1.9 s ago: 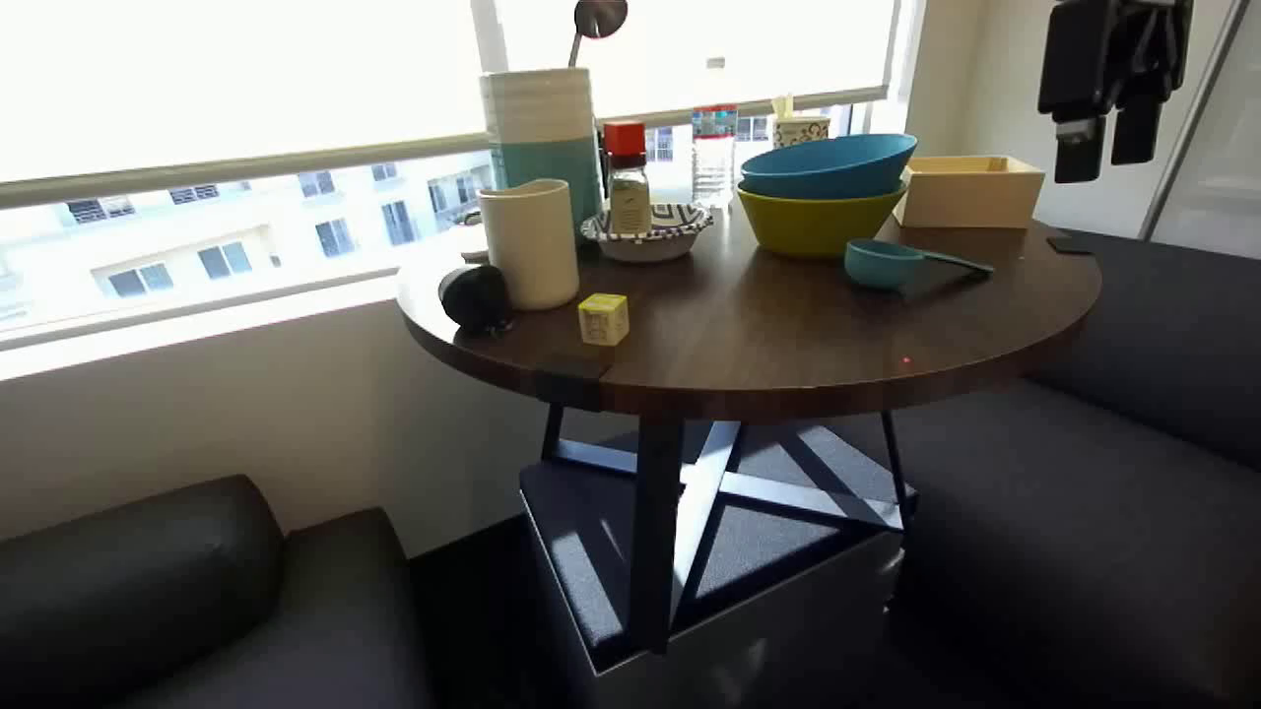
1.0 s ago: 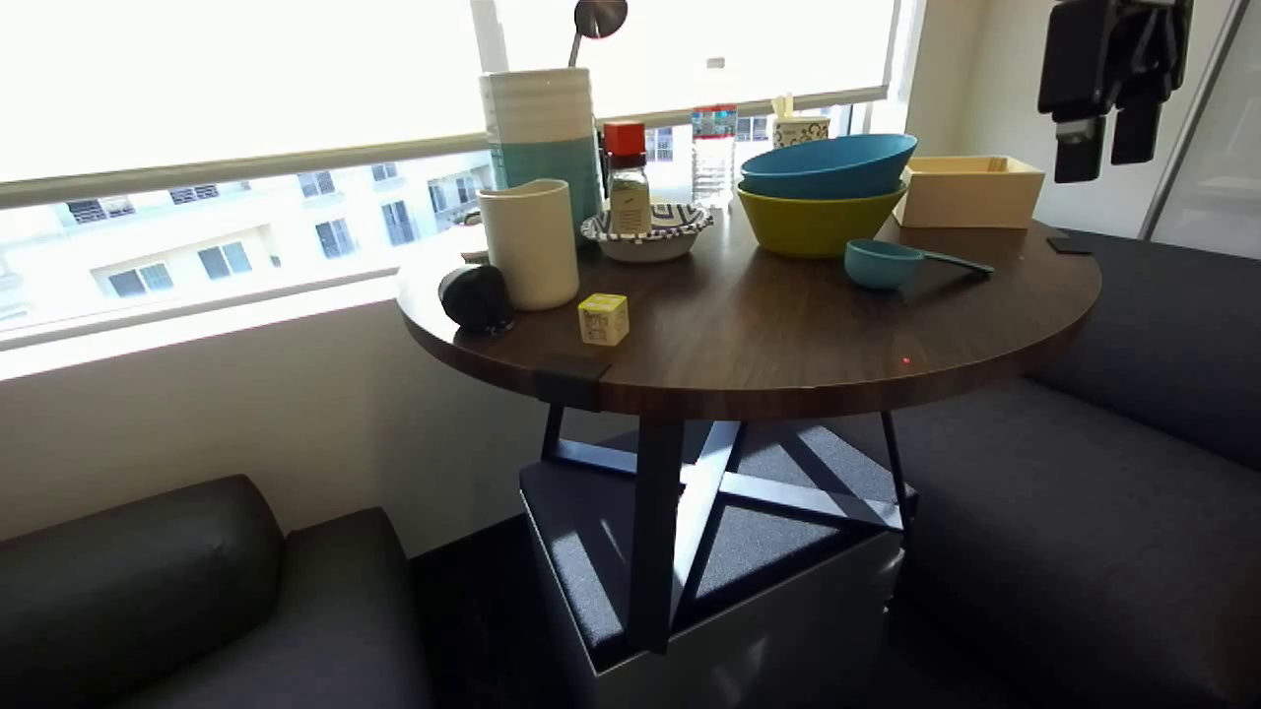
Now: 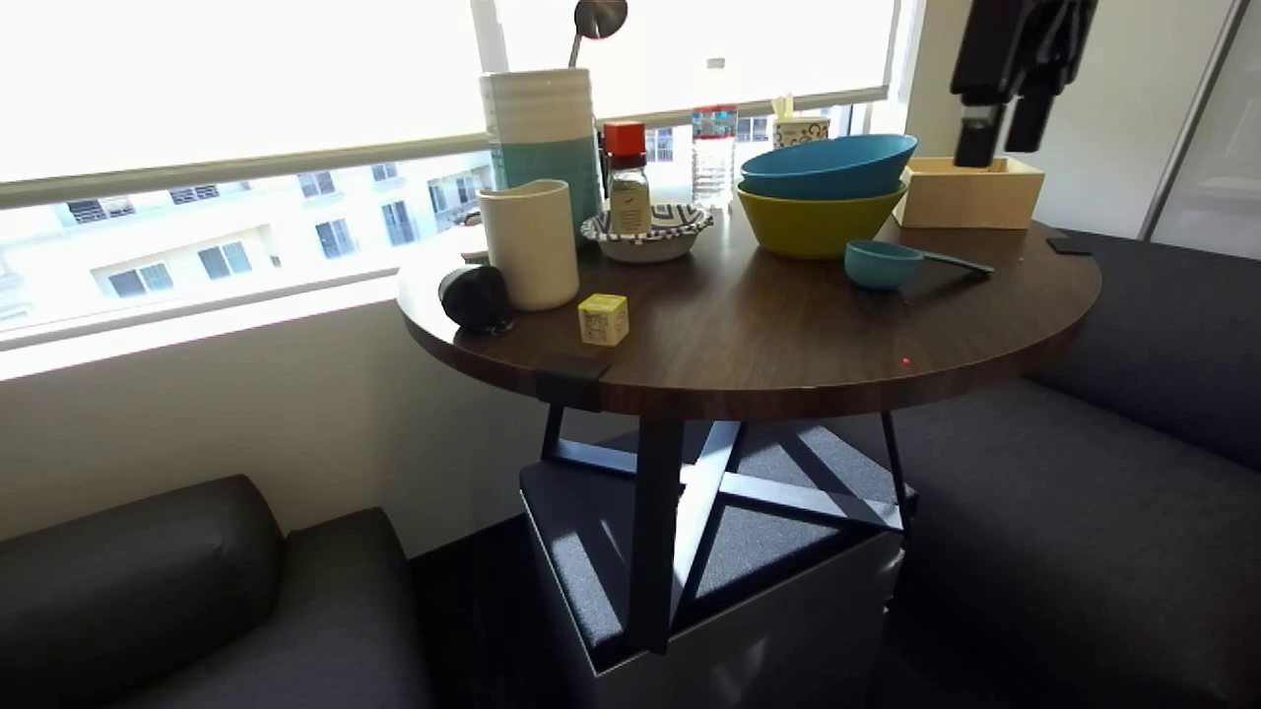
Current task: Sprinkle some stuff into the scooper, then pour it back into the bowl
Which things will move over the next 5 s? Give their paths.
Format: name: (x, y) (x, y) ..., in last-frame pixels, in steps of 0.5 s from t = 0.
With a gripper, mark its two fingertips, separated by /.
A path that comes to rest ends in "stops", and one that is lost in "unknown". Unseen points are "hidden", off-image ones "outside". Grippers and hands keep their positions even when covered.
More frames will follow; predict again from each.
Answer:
gripper: (1019, 151)/(973, 167) (878, 146)/(832, 166) (881, 143)/(835, 162) (887, 118)/(837, 143) (878, 88)/(819, 110) (853, 131)/(792, 156) (855, 151)/(792, 175) (845, 190)/(802, 208) (823, 192)/(812, 196) (826, 162)/(819, 164) (847, 99)/(840, 101)

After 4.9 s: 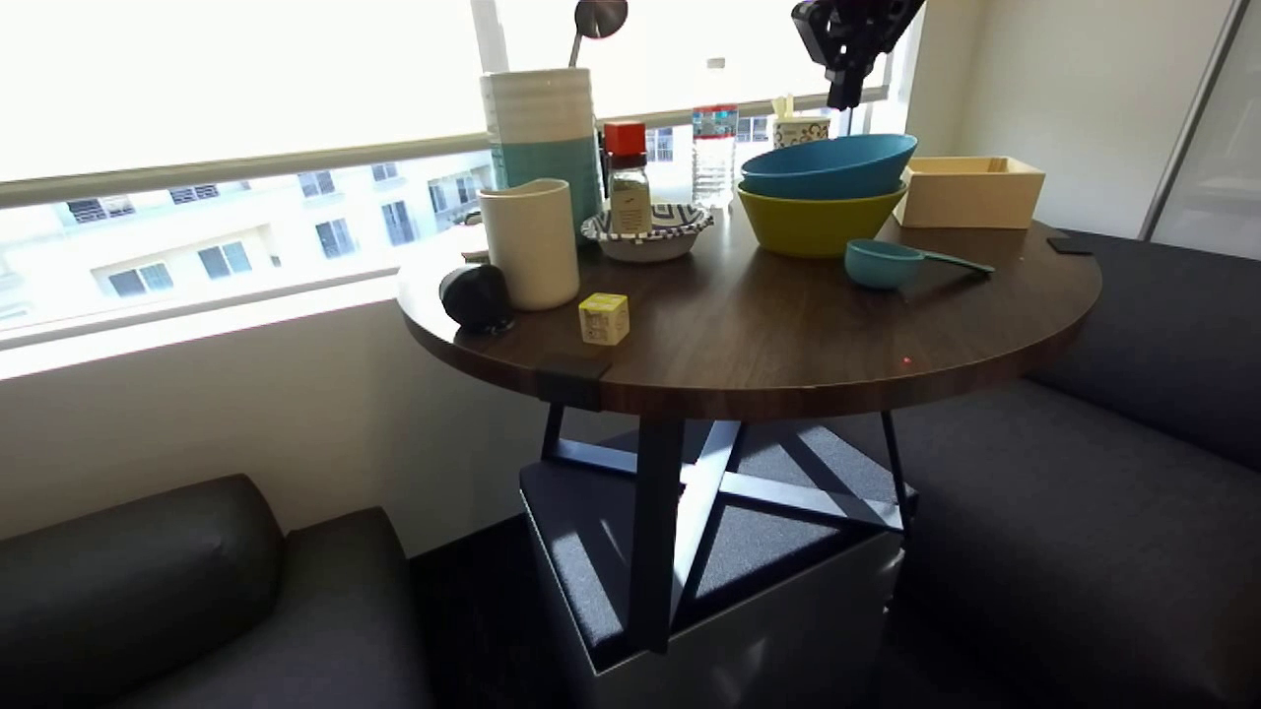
gripper: (845, 104)/(837, 106) (886, 103)/(878, 105) (924, 171)/(918, 172) (904, 212)/(899, 214) (892, 227)/(887, 229) (886, 248)/(881, 250) (892, 235)/(864, 245) (917, 195)/(885, 208) (944, 200)/(946, 219) (949, 238)/(975, 261) (925, 249)/(952, 276)

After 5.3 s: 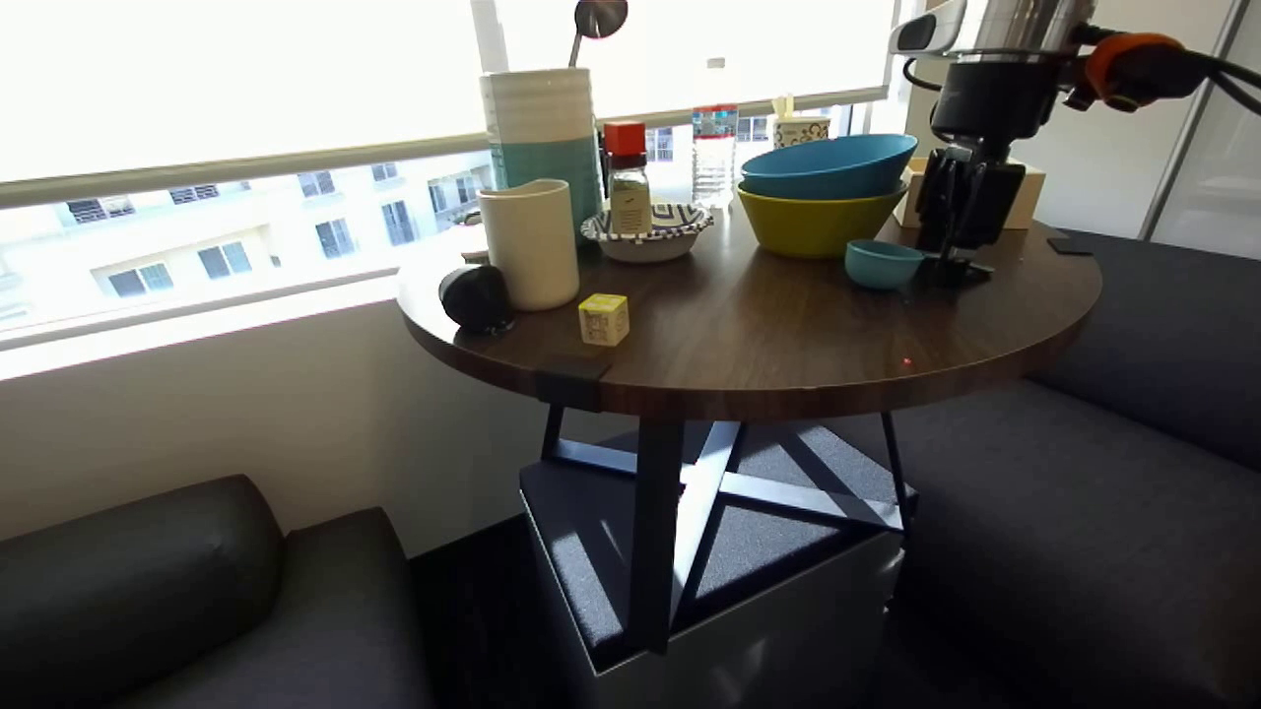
teal measuring scoop: (904, 264) (896, 252) (895, 246) (888, 217) (886, 162) (874, 99) (851, 75) (835, 82) (828, 78) (823, 72) (820, 67)
gripper: (922, 263)/(943, 286) (921, 269)/(927, 277) (920, 268)/(923, 271) (911, 242)/(914, 245) (911, 189)/(914, 192) (903, 114)/(906, 116) (866, 103)/(867, 104) (852, 111)/(852, 111) (850, 110)/(848, 109) (843, 103)/(840, 101) (841, 96)/(837, 93)

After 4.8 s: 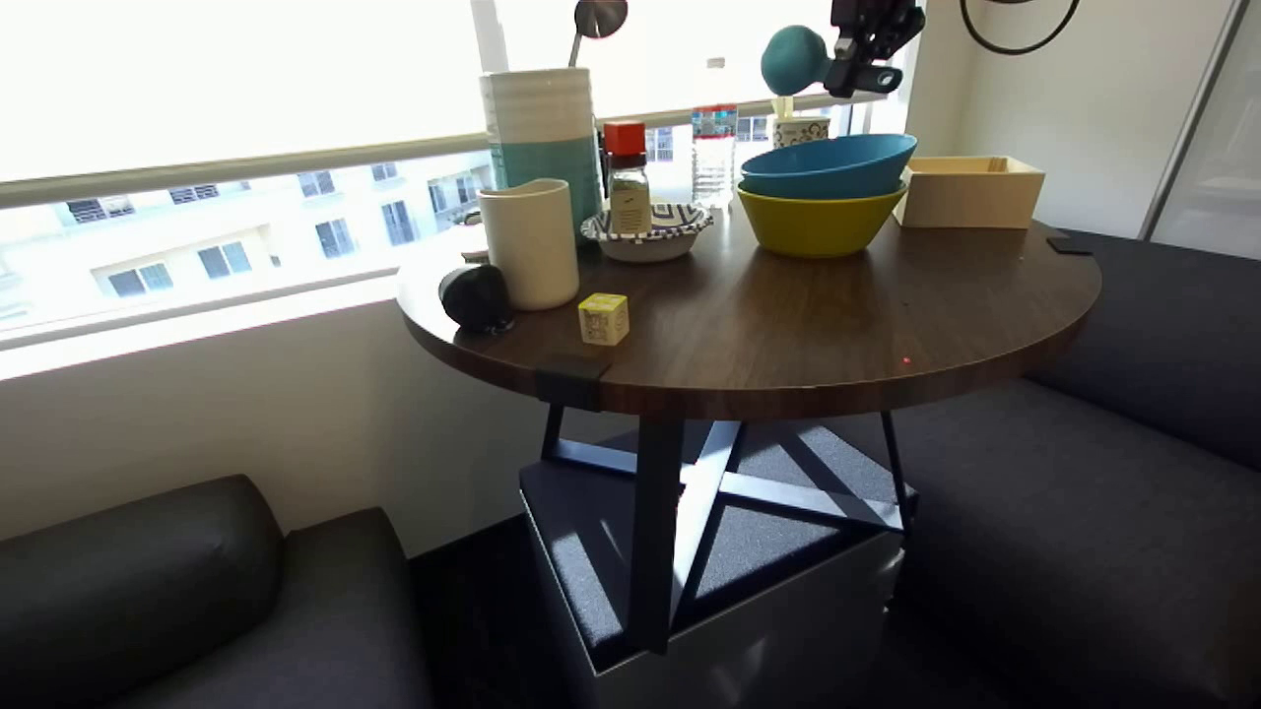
teal measuring scoop: (822, 65) (817, 71) (830, 91) (844, 137) (848, 191) (833, 216) (818, 228) (819, 251) (819, 264) stops
gripper: (840, 97)/(837, 94) (835, 99)/(831, 96) (856, 111)/(854, 110) (884, 154)/(884, 156) (877, 209)/(877, 214) (881, 218)/(881, 224) (834, 239)/(834, 245) (846, 259)/(846, 265) (846, 262)/(844, 269) (845, 260)/(840, 279) (845, 255)/(836, 288)

